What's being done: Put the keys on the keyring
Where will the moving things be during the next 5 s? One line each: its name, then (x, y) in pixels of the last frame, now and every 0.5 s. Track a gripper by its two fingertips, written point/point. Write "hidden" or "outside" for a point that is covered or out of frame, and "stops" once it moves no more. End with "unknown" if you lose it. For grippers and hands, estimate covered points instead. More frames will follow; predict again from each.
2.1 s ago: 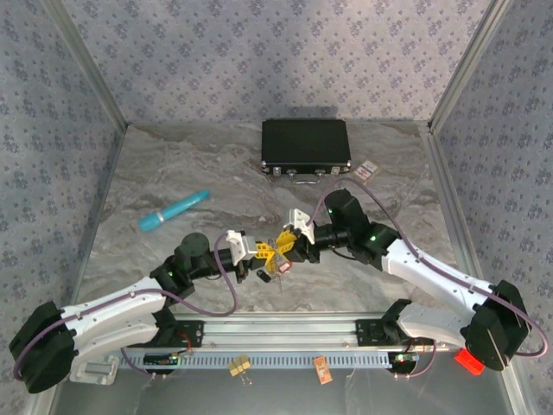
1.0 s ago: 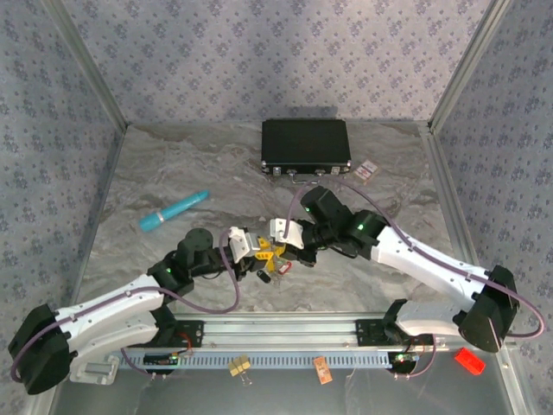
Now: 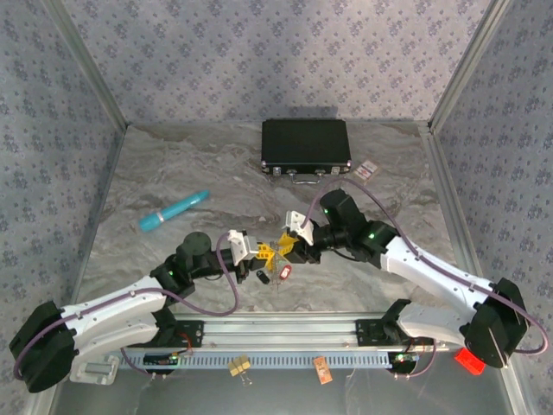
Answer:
robot's right gripper: (279, 253)/(280, 245) (277, 251)/(277, 250) (278, 251)/(278, 250) (278, 254)/(278, 254) (276, 257)/(277, 245) (290, 261)/(293, 247) (281, 261)/(284, 246) (282, 256)/(282, 255) (279, 260)/(281, 252) (282, 251)/(283, 244) (277, 253)/(278, 247)

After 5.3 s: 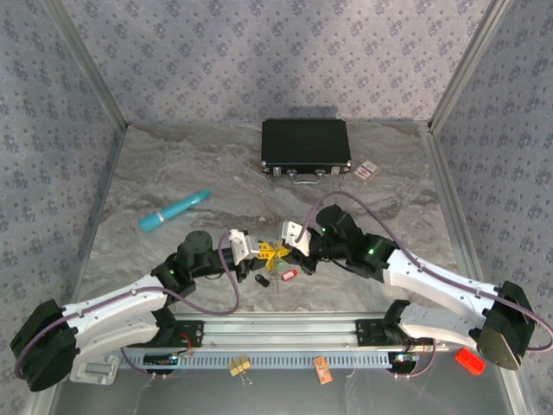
robot's right gripper: (278, 253)/(278, 252) (282, 250)/(282, 249) (278, 252)/(278, 252) (283, 248)/(284, 242) (281, 251)/(282, 244) (278, 249)/(278, 249) (277, 250)/(277, 250) (272, 253)/(272, 253) (276, 253)/(278, 244) (280, 257)/(282, 246) (278, 258)/(279, 254)

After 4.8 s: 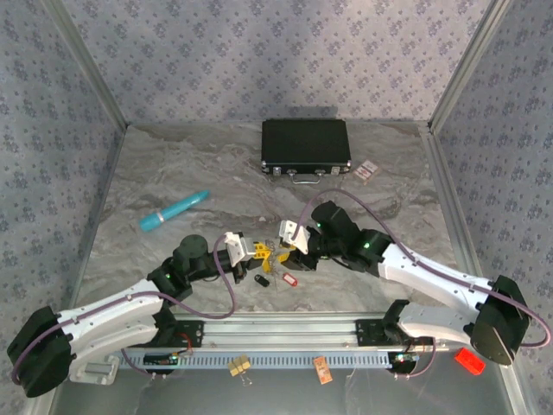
key with black tag: (262, 280) (252, 278) (256, 282) (263, 288) stops
key with red tag: (289, 279) (276, 280) (276, 279) (280, 279) stops
robot's right gripper: (279, 258)/(281, 248) (276, 258)/(276, 258) (281, 254)/(282, 247) (278, 252)/(279, 246) (276, 252)/(276, 252) (275, 254)/(275, 253) (278, 252)/(279, 246) (276, 252)/(277, 246) (276, 250)/(276, 250) stops

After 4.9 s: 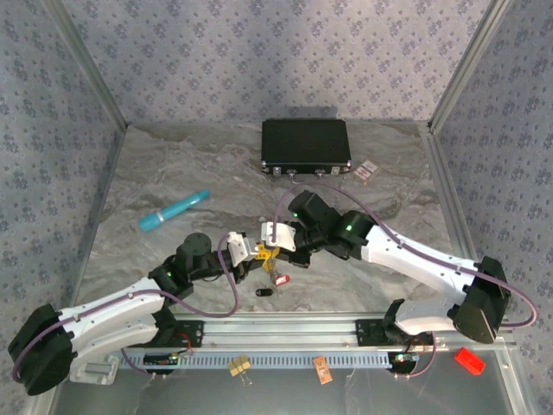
key with red tag: (282, 280) (282, 279) (282, 280) (282, 280) (282, 280) (281, 281) (282, 280) (282, 280) (265, 279) (265, 280) (273, 281)
robot's right gripper: (274, 253)/(274, 253) (278, 255)/(279, 247) (275, 254)/(275, 249) (278, 253)/(278, 253) (277, 254)/(277, 254) (279, 257)/(280, 247) (281, 262)/(283, 250) (278, 261)/(278, 258) (273, 263)/(274, 263) (275, 260)/(275, 259) (271, 262)/(273, 253)

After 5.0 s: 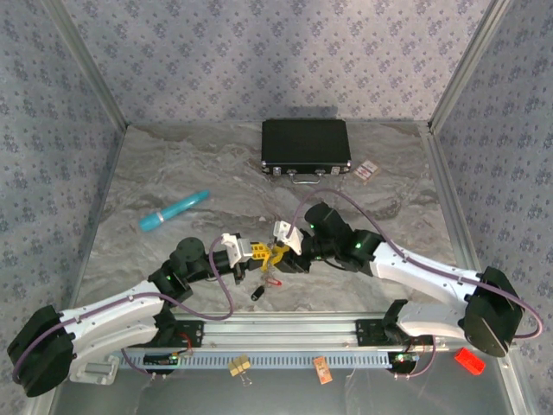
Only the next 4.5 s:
large metal keyring plate: (269, 264) (269, 263) (274, 267) (265, 254) (247, 241) (243, 242) (264, 254) (273, 259) stops
key with black tag: (257, 293) (257, 293) (258, 293) (259, 287) (241, 266) (205, 246) (224, 248) (232, 249) stops
key with red tag: (273, 281) (273, 281) (273, 282) (271, 279) (251, 264) (213, 248) (232, 254) (239, 256) stops
key with yellow tag: (264, 264) (264, 264) (265, 265) (264, 265) (248, 249) (227, 229) (240, 234) (245, 236) stops
robot's left gripper: (271, 252)/(271, 252) (271, 251)/(271, 251) (270, 251)/(271, 251) (247, 219)/(267, 248) (183, 200)/(217, 207) (179, 203)/(213, 208) (179, 207)/(212, 210) (176, 206)/(210, 208) (168, 195)/(202, 197) (153, 205)/(185, 203)
robot's right gripper: (271, 262)/(273, 253) (272, 258)/(272, 257) (278, 251)/(278, 251) (278, 241)/(279, 241) (235, 216)/(235, 215) (276, 240)/(276, 240) (307, 259)/(307, 259) (323, 272)/(324, 263) (338, 222)/(346, 214) (378, 203)/(389, 203)

